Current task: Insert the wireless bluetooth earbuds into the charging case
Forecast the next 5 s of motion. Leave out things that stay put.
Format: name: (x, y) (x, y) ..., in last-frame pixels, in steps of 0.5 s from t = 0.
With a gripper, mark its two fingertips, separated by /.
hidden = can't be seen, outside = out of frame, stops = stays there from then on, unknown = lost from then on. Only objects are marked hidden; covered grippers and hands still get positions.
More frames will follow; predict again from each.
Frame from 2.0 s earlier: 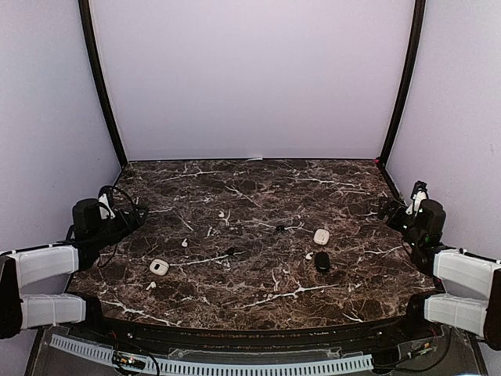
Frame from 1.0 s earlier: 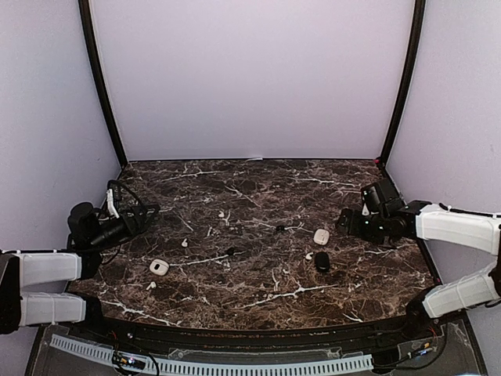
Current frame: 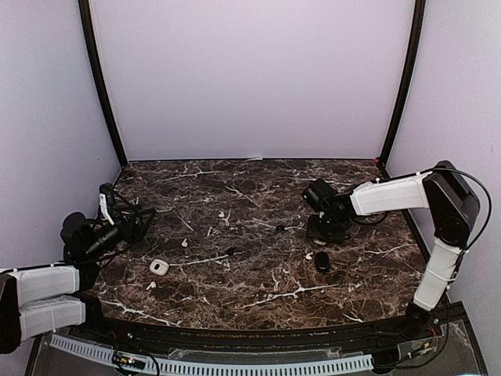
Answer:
white charging case: (321, 237) hidden hidden (272, 208) (273, 208) (267, 211) (256, 217) (246, 219) (243, 219) stops
left gripper: (155, 210)/(147, 230) (157, 211)/(149, 230) (159, 212)/(152, 229) (179, 215)/(171, 229) (210, 211)/(206, 225) (230, 205)/(230, 225) (239, 203)/(240, 231) (244, 203)/(244, 234) (246, 205)/(241, 232) (247, 207)/(240, 230) (244, 210)/(238, 232)
right gripper: (314, 234)/(317, 242) (298, 234)/(301, 242) (279, 233)/(281, 243) (270, 220)/(270, 228) (273, 209)/(266, 217) (271, 208)/(261, 221) (260, 210)/(253, 228) (250, 210)/(243, 231) (247, 208)/(239, 231) (247, 205)/(239, 231) (256, 204)/(248, 236)

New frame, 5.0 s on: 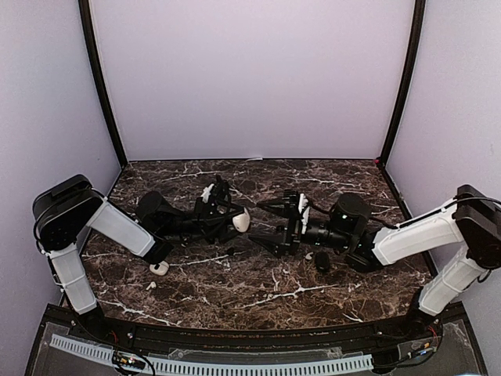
white charging case: (241, 221) (239, 225) (240, 229) (241, 234) (244, 241) (248, 249) (249, 255) (252, 259) (254, 263) stops
left gripper: (244, 210)/(238, 232) (243, 216)/(236, 234) (245, 225)/(244, 237) (245, 233)/(249, 240) (248, 240)/(252, 248) (251, 248)/(255, 257) (252, 251)/(257, 263) (254, 254)/(259, 267) (257, 257)/(260, 270) stops
right gripper: (257, 204)/(249, 237) (283, 201)/(273, 232) (286, 207)/(284, 224) (286, 212)/(289, 219) (284, 217)/(286, 223) (282, 223)/(283, 229) (276, 229)/(278, 235) (268, 240)/(271, 248) (260, 250)/(264, 261) (255, 254)/(259, 265) (252, 257)/(256, 265)

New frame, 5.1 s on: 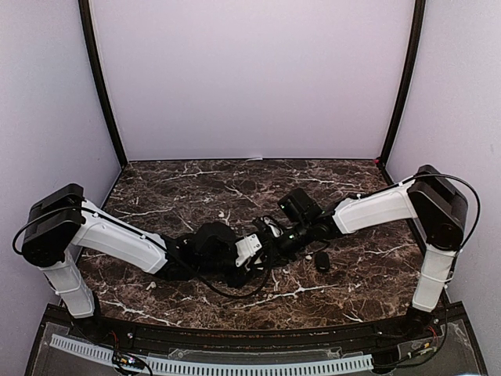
white charging case: (256, 263) (258, 265) (264, 254) (265, 240) (259, 256) (256, 257) stops
left gripper: (258, 255)/(261, 272) (255, 255)/(260, 281) (235, 246)/(242, 259) (225, 240)/(231, 257) (237, 251)/(240, 278) (241, 247)/(242, 272) (244, 243)/(245, 269) (247, 245)/(247, 267) (250, 248)/(250, 265) stops
right gripper: (252, 257)/(256, 266) (254, 261)/(255, 268) (264, 251)/(261, 260) (270, 235)/(264, 247) (265, 250)/(259, 263) (263, 250)/(257, 263) (261, 249)/(255, 263) (260, 249)/(254, 263) (259, 249)/(253, 263) (257, 248)/(254, 264) (256, 245)/(255, 265)

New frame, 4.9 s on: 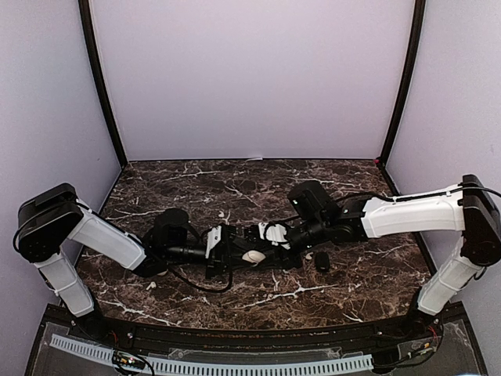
left gripper: (254, 249)/(254, 264) (250, 255)/(251, 269) (250, 259)/(251, 271) stops
right gripper: (255, 246)/(254, 266) (258, 243)/(257, 265) (265, 233)/(262, 253) (273, 222)/(268, 242) (280, 214)/(275, 233) (283, 209)/(277, 229) (289, 210)/(282, 232) (270, 234)/(271, 258) (262, 244)/(264, 266) (256, 249)/(258, 270) (256, 244)/(255, 264)

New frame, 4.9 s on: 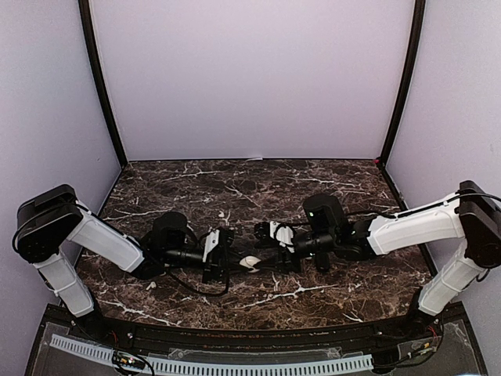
white charging case: (250, 264) (253, 265) (249, 253) (227, 237) (216, 228) (212, 225) (214, 230) stops
left gripper: (249, 259)/(250, 271) (250, 264)/(252, 275) (244, 252)/(248, 263) (223, 236)/(227, 247) (212, 228)/(217, 238) (208, 225)/(214, 235) (209, 230)/(215, 239) stops
right gripper: (255, 246)/(254, 266) (262, 229)/(260, 248) (277, 215)/(269, 235) (301, 207)/(311, 225) (308, 219)/(319, 233) (305, 239)/(316, 248) (292, 261)/(303, 268) (292, 266)/(304, 272) (305, 271)/(316, 275) (316, 264)/(324, 269) (314, 259)/(321, 264)

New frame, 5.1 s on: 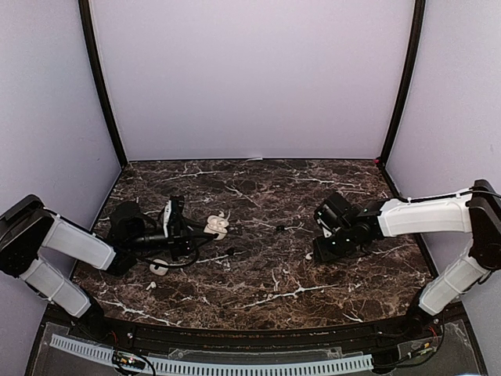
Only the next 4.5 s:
right gripper: (314, 258)/(320, 263) (309, 251)/(317, 260) (300, 243)/(313, 251) (301, 255)/(312, 262) (304, 256)/(315, 265) (299, 253)/(310, 263) (297, 253)/(306, 262) (298, 255)/(305, 262) stops

